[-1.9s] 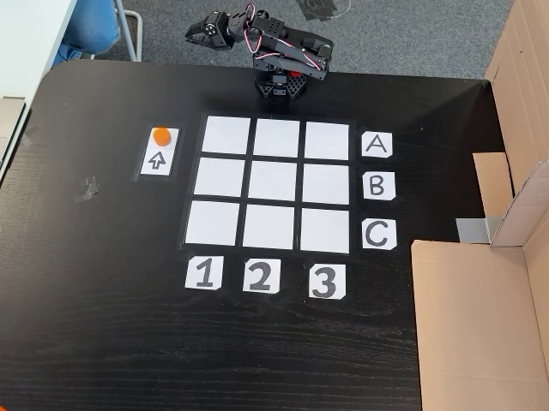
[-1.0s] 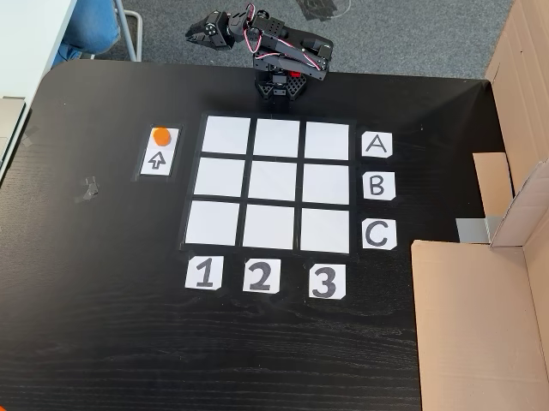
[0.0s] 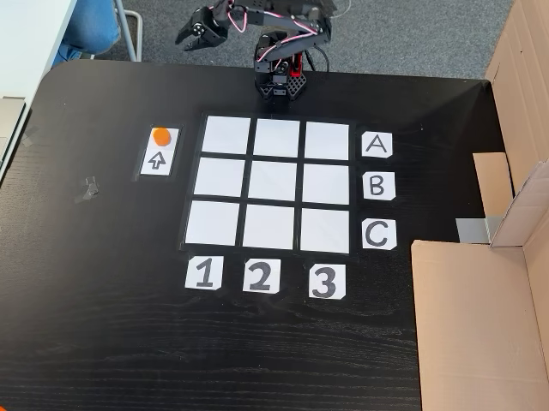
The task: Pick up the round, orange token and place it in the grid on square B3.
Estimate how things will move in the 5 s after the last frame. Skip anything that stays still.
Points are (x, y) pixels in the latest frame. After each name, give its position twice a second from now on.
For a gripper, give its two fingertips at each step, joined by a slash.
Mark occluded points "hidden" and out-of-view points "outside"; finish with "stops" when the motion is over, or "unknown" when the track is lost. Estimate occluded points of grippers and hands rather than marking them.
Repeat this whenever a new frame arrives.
gripper: (183, 49)/(178, 46) (183, 72)/(167, 70) (183, 84)/(146, 88) (179, 105)/(142, 114) (179, 113)/(136, 127) (174, 120)/(133, 137) (172, 126)/(135, 148) (170, 129)/(133, 152) (171, 131)/(135, 153) (168, 135)/(158, 140) (164, 133)/(156, 137)

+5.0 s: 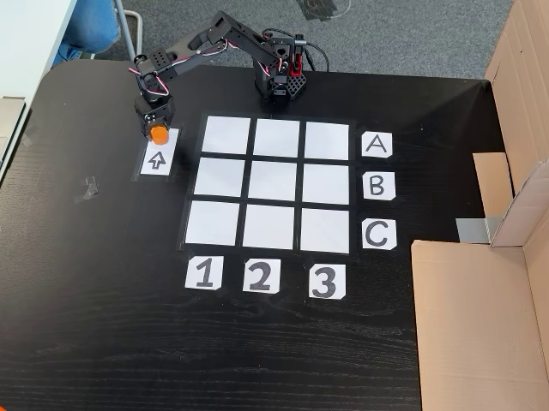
round orange token: (160, 135) (153, 120) (196, 119) (235, 132) (275, 146) (314, 159) (317, 168) (319, 176) stops
gripper: (164, 133)/(156, 137) (157, 120)/(149, 124) (191, 122)/(186, 126) (294, 125)/(296, 128) (314, 143)/(317, 150) (308, 160)/(310, 168) (310, 170)/(313, 178) (314, 173)/(317, 181) (316, 173)/(321, 194) (296, 150)/(299, 162) (192, 77)/(176, 51)

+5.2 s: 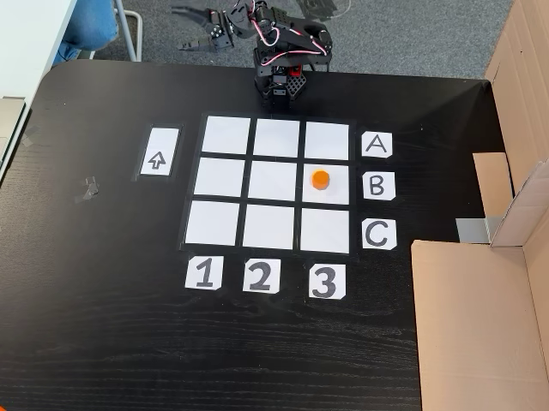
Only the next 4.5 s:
gripper: (179, 49)/(164, 22) (190, 44)/(189, 43) stops

